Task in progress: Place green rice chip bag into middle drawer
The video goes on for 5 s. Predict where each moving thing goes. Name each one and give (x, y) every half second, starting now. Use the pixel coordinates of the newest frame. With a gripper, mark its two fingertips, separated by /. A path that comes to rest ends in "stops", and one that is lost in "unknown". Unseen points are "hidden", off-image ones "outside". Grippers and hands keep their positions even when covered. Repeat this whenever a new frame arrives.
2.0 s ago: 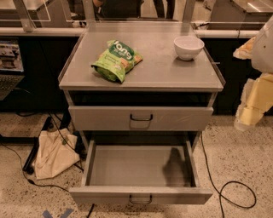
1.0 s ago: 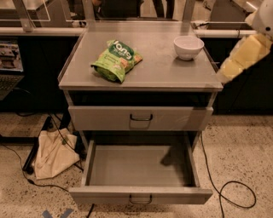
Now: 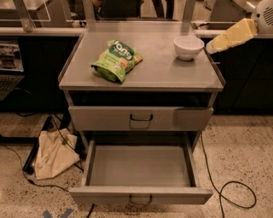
gripper: (209, 49)/(219, 41) (205, 50)/(214, 42) (182, 48)/(189, 42) (155, 47)/(161, 41) (131, 46)/(136, 41) (115, 48)/(121, 43) (102, 56)/(109, 50) (102, 61)/(109, 53) (101, 66)/(109, 56) (101, 69)/(108, 58) (103, 68)/(108, 59)

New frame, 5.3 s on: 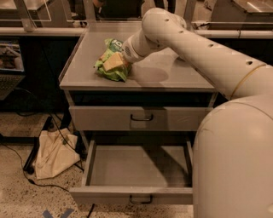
green rice chip bag: (115, 60) (115, 60) (115, 58) (116, 60) (119, 71) (123, 82) (132, 99) (143, 118) (154, 138) (158, 144) (160, 147)
gripper: (104, 67)/(108, 60) (104, 67)/(108, 60) (106, 66)/(110, 59) (109, 70)/(114, 61) (114, 82)/(119, 72) (118, 94)/(124, 83) (127, 111)/(134, 99) (138, 132)/(146, 118) (149, 152)/(159, 137) (154, 157)/(163, 143) (154, 159)/(163, 148)

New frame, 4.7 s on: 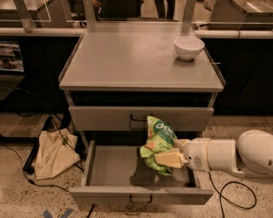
green rice chip bag: (160, 146) (161, 148) (166, 153) (167, 158) (167, 159) (164, 154) (161, 155) (161, 159) (163, 165) stops
gripper: (155, 158)/(164, 146) (155, 159)/(164, 149) (160, 161)/(167, 153) (161, 164)/(168, 158) (161, 163)/(167, 158) (158, 157)/(164, 153) (156, 157)/(162, 153) (155, 161)/(161, 156) (157, 166)/(162, 161) (157, 166)/(162, 160) (155, 166)/(162, 158)

